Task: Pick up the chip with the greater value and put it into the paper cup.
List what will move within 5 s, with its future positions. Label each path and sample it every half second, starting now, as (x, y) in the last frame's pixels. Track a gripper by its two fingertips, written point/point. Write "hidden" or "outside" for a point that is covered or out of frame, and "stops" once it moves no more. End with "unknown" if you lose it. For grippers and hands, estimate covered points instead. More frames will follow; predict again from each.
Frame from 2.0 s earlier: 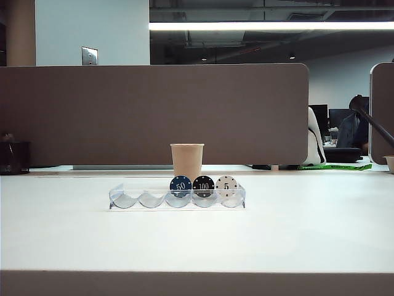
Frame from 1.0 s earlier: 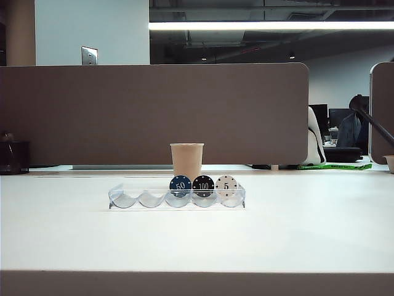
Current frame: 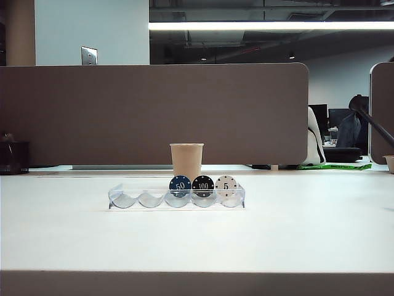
robot's left gripper: outside (63, 67)/(63, 67) (68, 85)/(68, 85) (81, 86)/(81, 86) (82, 86)/(82, 86) (84, 89)/(84, 89) (87, 94)/(87, 94) stops
robot's right gripper: (384, 1)/(385, 2) (281, 49)/(281, 49) (233, 92)/(234, 92) (231, 126)/(231, 126) (222, 146)/(222, 146) (219, 139)/(219, 139) (219, 124)/(220, 124) (207, 145)/(207, 145) (205, 161)/(206, 159) (210, 167)/(209, 163) (204, 164)/(203, 159)

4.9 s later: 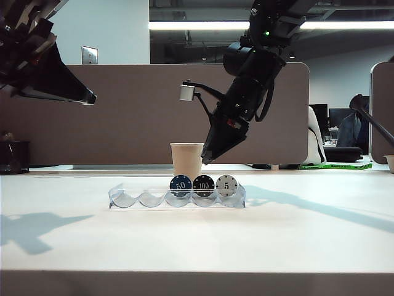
robot's right gripper: (205, 163)/(204, 157) (204, 174)/(203, 169) (203, 179)/(202, 173) (202, 186)/(201, 180) (199, 184)/(199, 178) (198, 193)/(199, 187) (199, 193)/(200, 188) (205, 195)/(205, 190) (205, 182)/(205, 178) stops

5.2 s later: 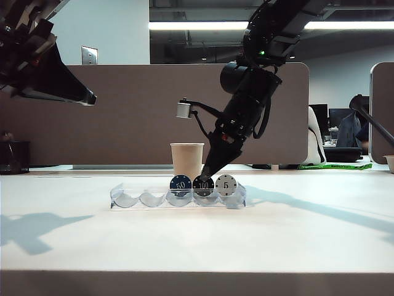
black 100 poker chip: (203, 186) (203, 186) (203, 186) (203, 186) (203, 186) (203, 186) (203, 186) (203, 181) (200, 165) (189, 127) (185, 117)
robot's left gripper: (87, 94)/(87, 94) (87, 94)/(87, 94) (86, 97)/(86, 97) (88, 97)/(88, 97) (87, 99)/(87, 99) (87, 99)/(87, 99) (87, 99)/(87, 99) (87, 99)/(87, 99) (87, 99)/(87, 99) (89, 93)/(89, 93) (91, 82)/(91, 82)
robot's right gripper: (203, 179)/(204, 177) (203, 176)/(203, 174) (204, 176)/(204, 175) (204, 176)/(204, 176) (204, 176)/(204, 175) (203, 174)/(203, 174) (202, 176)/(203, 174) (202, 181)/(202, 181) (201, 160)/(202, 160) (189, 118)/(190, 118) (186, 113)/(186, 113)

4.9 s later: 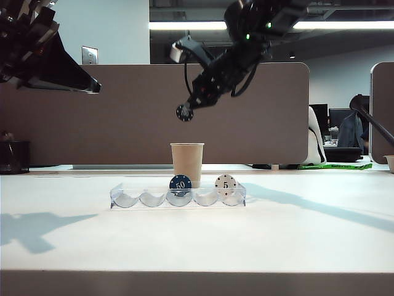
black 100 poker chip: (185, 113) (185, 131) (187, 134) hidden hidden hidden hidden hidden hidden hidden hidden
robot's left gripper: (91, 82)/(91, 82) (91, 82)/(91, 82) (91, 83)/(91, 83) (91, 83)/(91, 83) (88, 84)/(88, 84) (82, 80)/(82, 80) (75, 75)/(75, 75) (38, 33)/(38, 33) outside outside outside
robot's right gripper: (186, 108)/(186, 108) (187, 126)/(188, 125) (188, 131)/(188, 131) (190, 133)/(192, 131) (202, 86)/(203, 86) (268, 74)/(269, 74) (314, 29)/(315, 30) (377, 10)/(377, 10) outside outside outside

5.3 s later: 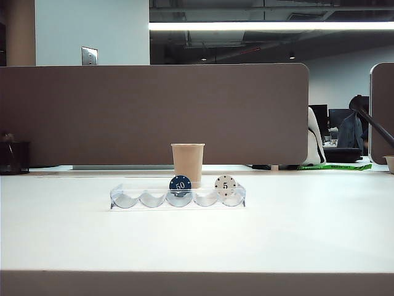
robot's right gripper: outside/(373, 5) outside outside outside outside outside outside outside outside stops

